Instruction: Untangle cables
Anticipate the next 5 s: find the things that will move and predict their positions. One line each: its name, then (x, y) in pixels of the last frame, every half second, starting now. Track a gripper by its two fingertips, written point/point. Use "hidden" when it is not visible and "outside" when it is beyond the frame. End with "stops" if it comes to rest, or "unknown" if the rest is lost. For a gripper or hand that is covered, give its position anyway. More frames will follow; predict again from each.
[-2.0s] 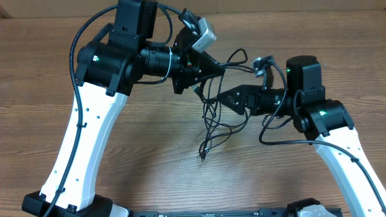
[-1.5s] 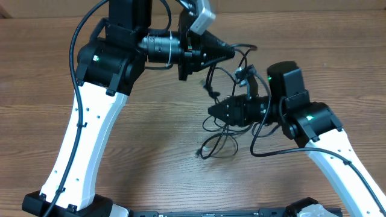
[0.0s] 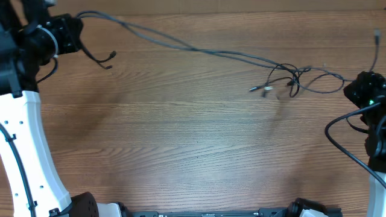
black cable with white tag: (309, 78) (289, 109) (285, 116) (285, 116) (285, 116) (285, 116) (283, 113) (264, 113) (248, 116) (236, 119) (236, 119)
thick black USB cable: (202, 55) (227, 100) (232, 108) (232, 108) (232, 108) (232, 108) (231, 108) (224, 111) (219, 113) (216, 115) (215, 115)
thin black cable: (220, 59) (227, 114) (228, 125) (228, 125) (228, 125) (228, 125) (225, 123) (213, 119) (204, 118) (198, 119) (198, 119)
robot's left gripper: (80, 25)/(81, 25) (115, 34)/(138, 33) (168, 53)/(187, 60) (236, 99)/(248, 107) (256, 132)/(269, 139) (266, 130)/(274, 133) (263, 125)/(263, 125) (239, 106)/(239, 106) (224, 111)/(224, 111) (223, 109)/(223, 109) (215, 105)/(215, 105)
robot's right gripper: (363, 76)/(363, 76) (311, 61)/(311, 61) (311, 101)/(316, 104) (308, 108)/(319, 116) (318, 107)/(330, 117) (319, 107)/(330, 117) (309, 107)/(321, 116) (291, 103)/(301, 110) (253, 110)/(260, 104) (235, 108)/(241, 100) (236, 105)/(242, 96)

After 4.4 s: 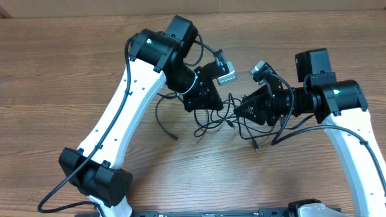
robot's left gripper: (222, 108)/(222, 109) (219, 107)/(219, 107) (218, 106)/(218, 106) (226, 104)/(226, 104) (227, 104)/(227, 104) (213, 102)/(214, 103) (207, 102)/(207, 102) (219, 104)/(219, 104) (222, 103)/(222, 104) (223, 103)/(223, 103) (229, 103)/(229, 103)
robot's right gripper: (236, 110)/(242, 102) (235, 107)/(241, 98) (241, 100)/(248, 91) (237, 103)/(244, 93) (235, 102)/(236, 99) (241, 99)/(241, 99) (247, 98)/(252, 96) (239, 99)/(243, 95) (238, 103)/(242, 99) (238, 113)/(242, 108) (237, 99)/(240, 93)

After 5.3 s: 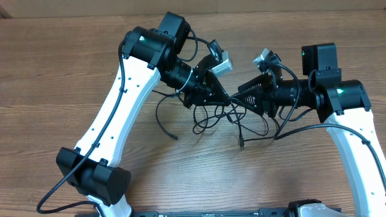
black cable with white tag: (236, 118) (236, 120) (237, 120) (238, 118) (238, 118) (224, 83) (193, 91) (183, 93) (165, 102) (162, 104) (162, 104)
thick black USB cable: (213, 114) (213, 116) (213, 117) (213, 118) (213, 118) (211, 92) (198, 105) (196, 104) (192, 101) stops
thin black cable: (195, 118) (195, 118) (195, 118) (195, 118) (195, 117) (190, 105) (188, 113) (188, 112) (185, 110) stops
robot's left gripper: (230, 103)/(230, 103) (226, 101)/(227, 105) (212, 101)/(212, 102) (219, 92)/(222, 99) (222, 97)/(222, 97) (212, 44)/(212, 44) (197, 47)/(197, 47) (150, 37)/(158, 37) (124, 58)/(159, 57) (135, 76)/(164, 78) (148, 95)/(166, 102)
robot's right gripper: (234, 98)/(239, 90) (229, 98)/(229, 98) (235, 88)/(235, 88) (237, 88)/(237, 88) (235, 89)/(238, 88) (239, 95)/(242, 94) (228, 95)/(233, 93) (229, 100)/(233, 98) (233, 104)/(238, 102) (239, 109)/(251, 107) (239, 109)/(252, 107)

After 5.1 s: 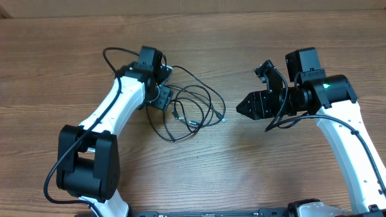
black cable with white tag: (162, 104) (162, 104) (162, 104) (161, 105) (166, 102) (179, 91) (174, 72) (107, 64) (36, 80) (33, 96) (37, 112)
thin black cable: (184, 110) (184, 110) (184, 110) (184, 110) (184, 108) (183, 104) (183, 102) stops
robot's left gripper: (149, 97)/(166, 104) (154, 98)/(168, 104) (150, 97)/(165, 103) (150, 102)/(164, 107) (157, 109)/(157, 109) (164, 77)/(164, 77) (160, 14)/(160, 14) outside outside (13, 45)/(13, 45) outside/(26, 39)

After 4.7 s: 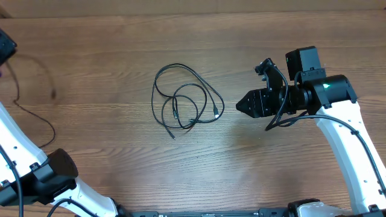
black cable with white tag: (31, 105) (41, 117) (41, 117) (41, 117) (41, 117) (41, 117) (41, 117) hidden (41, 117) stops
thick black USB cable: (189, 96) (189, 96) (189, 96) (189, 96) (189, 96) (189, 94) (190, 90) (181, 36) (192, 87) (208, 60) (183, 66)
thin black cable: (182, 101) (182, 101) (182, 101) (182, 101) (182, 101) (183, 101) (184, 101) (184, 51) (176, 122) (201, 91) (192, 107)
robot's left gripper: (1, 56)/(11, 47) (16, 58)/(43, 33) (103, 43)/(135, 36) (155, 86)/(183, 83) (161, 112)/(191, 113) (183, 113)/(187, 112) (194, 47)/(194, 47) outside (199, 36)/(200, 36) (220, 17)/(220, 17) (218, 55)/(218, 56)
robot's right gripper: (239, 107)/(252, 104) (239, 107)/(252, 105) (240, 109)/(253, 107) (240, 111)/(255, 108) (241, 110)/(256, 107) (241, 110)/(256, 107) (241, 110)/(256, 107) (238, 106)/(254, 103) (232, 100)/(247, 97) (210, 94)/(221, 83) (225, 62)/(253, 64)

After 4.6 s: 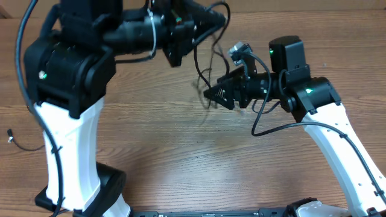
thick black USB cable: (211, 54) (176, 69) (141, 84) (158, 83) (197, 89) (194, 83) (177, 82) (173, 88) (195, 90) (173, 92) (101, 72)
thin black cable: (206, 84) (188, 113) (170, 142) (168, 143) (191, 137) (194, 132) (190, 132) (186, 140) (189, 143) (198, 142) (217, 140)
robot's left gripper: (224, 23)/(224, 23) (208, 62)/(208, 62) (109, 31)/(109, 32) (151, 18)/(151, 18) (210, 41)/(210, 41) (197, 27)/(197, 27) (154, 34)/(154, 35) (161, 33)/(161, 33) (200, 43)/(200, 43) (184, 28)/(184, 28) outside
robot's right gripper: (207, 92)/(218, 81) (231, 60)/(259, 67) (261, 74)/(284, 92) (217, 74)/(234, 75) (200, 74)/(212, 66) (196, 100)/(219, 98) (229, 95)/(256, 106) (210, 78)/(229, 82) (179, 91)/(195, 91) (221, 117)/(224, 117) (276, 104)/(276, 104)

